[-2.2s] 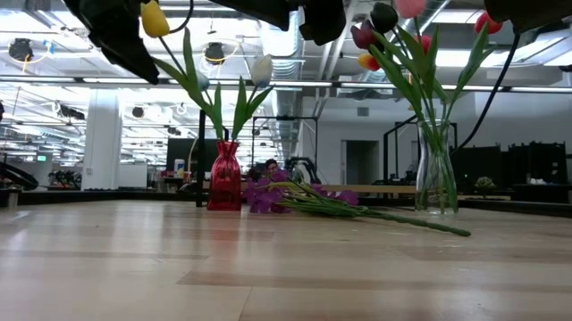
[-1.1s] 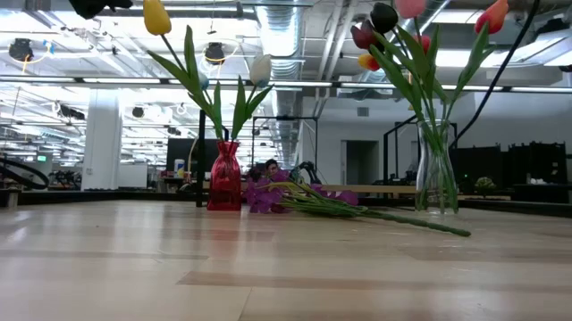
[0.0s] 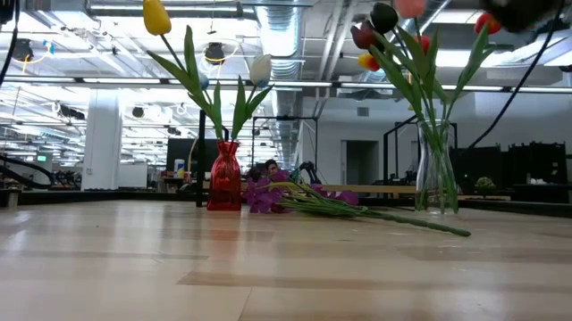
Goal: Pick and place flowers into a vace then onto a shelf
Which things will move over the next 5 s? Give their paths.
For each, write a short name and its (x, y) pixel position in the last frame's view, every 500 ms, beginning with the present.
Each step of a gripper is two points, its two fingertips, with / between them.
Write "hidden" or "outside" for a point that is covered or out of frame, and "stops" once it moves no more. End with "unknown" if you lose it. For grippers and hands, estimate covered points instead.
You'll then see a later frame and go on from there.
purple flower bunch: (326, 202) (326, 202) (326, 202) (320, 203) (305, 207) (289, 211) hidden hidden hidden hidden hidden
robot's right gripper: outside (393, 145)/(406, 158) (373, 221)/(391, 222) (366, 217)/(385, 222) (376, 225)/(386, 228) (402, 230)/(402, 230) outside outside outside outside outside

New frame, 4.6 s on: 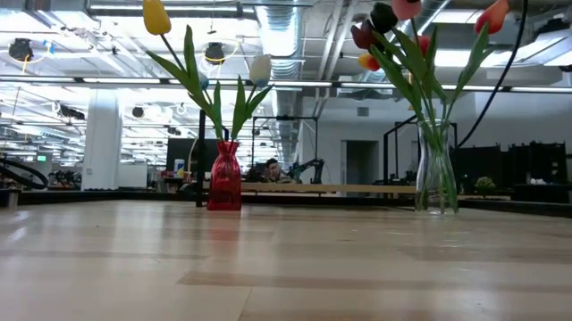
purple flower bunch: hidden hidden hidden hidden hidden hidden hidden hidden (219, 6) (232, 15) (227, 23)
robot's right gripper: outside outside outside outside outside outside outside outside (531, 66)/(531, 66) (511, 74)/(511, 74) (512, 79)/(512, 79)

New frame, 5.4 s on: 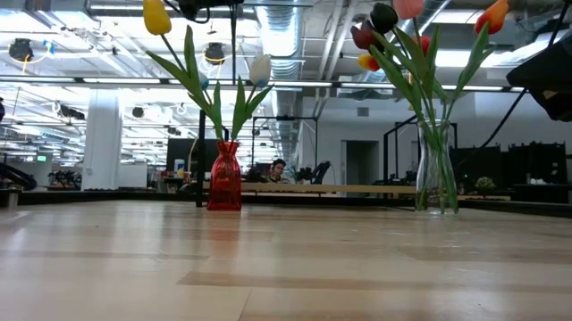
purple flower bunch: (233, 25) (230, 27) (227, 27) (225, 27) (222, 28) (222, 31) (224, 34) (224, 35) (226, 35) (228, 39) (226, 45)
robot's left gripper: outside (239, 1)/(239, 0) (228, 9)/(227, 9) (238, 29)/(238, 29) (230, 37)/(230, 37) (231, 37)/(231, 37) (232, 50)/(232, 50) (232, 54)/(232, 54) (235, 54)/(235, 54) (239, 58)/(239, 58) (233, 68)/(233, 68)
robot's right gripper: (512, 79)/(512, 79) (512, 79)/(512, 79) (512, 79)/(512, 79) (501, 81)/(501, 81) (503, 81)/(503, 81) stops

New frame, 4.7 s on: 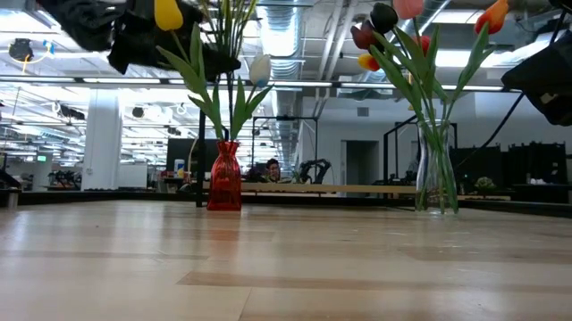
purple flower bunch: (229, 41) (223, 47) (224, 53) (225, 59) (227, 67) (229, 75) stops
robot's left gripper: (237, 63)/(237, 63) (234, 68)/(233, 68) (233, 66)/(232, 65) (232, 63)/(229, 61) (236, 61)/(228, 54) (234, 65)/(224, 55) (225, 69)/(216, 60) (215, 68)/(206, 59) (201, 71)/(192, 63) (193, 61)/(184, 52) (177, 32)/(168, 22)
robot's right gripper: (507, 81)/(507, 81) (507, 82)/(507, 82) (507, 82)/(507, 82) (507, 83)/(507, 83) (507, 84)/(507, 84) (507, 85)/(507, 85) (507, 86)/(507, 86) (508, 90)/(508, 90) (512, 92)/(512, 92) stops

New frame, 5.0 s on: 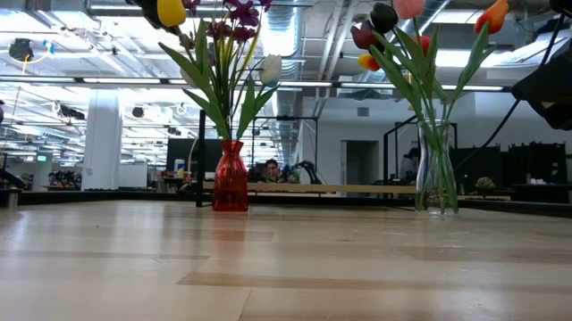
robot's left gripper: (177, 32)/(168, 22) outside outside (121, 68)/(117, 61) (131, 127)/(131, 123) (141, 166)/(140, 163) (136, 158)/(138, 156) (147, 192)/(151, 193) (148, 193)/(152, 193) (155, 193)/(161, 193) (163, 197)/(168, 198)

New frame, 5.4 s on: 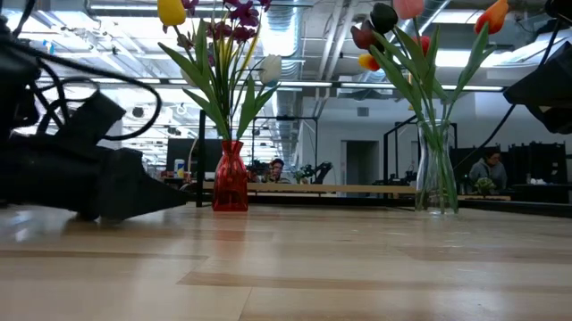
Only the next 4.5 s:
robot's left gripper: (177, 198)/(186, 199) (187, 186)/(199, 191) (186, 196)/(198, 199) (178, 196)/(200, 199) (188, 204)/(211, 211) (192, 210)/(215, 216) (216, 206)/(239, 216) (200, 167)/(227, 174) (160, 128)/(170, 118) (162, 139)/(171, 130)

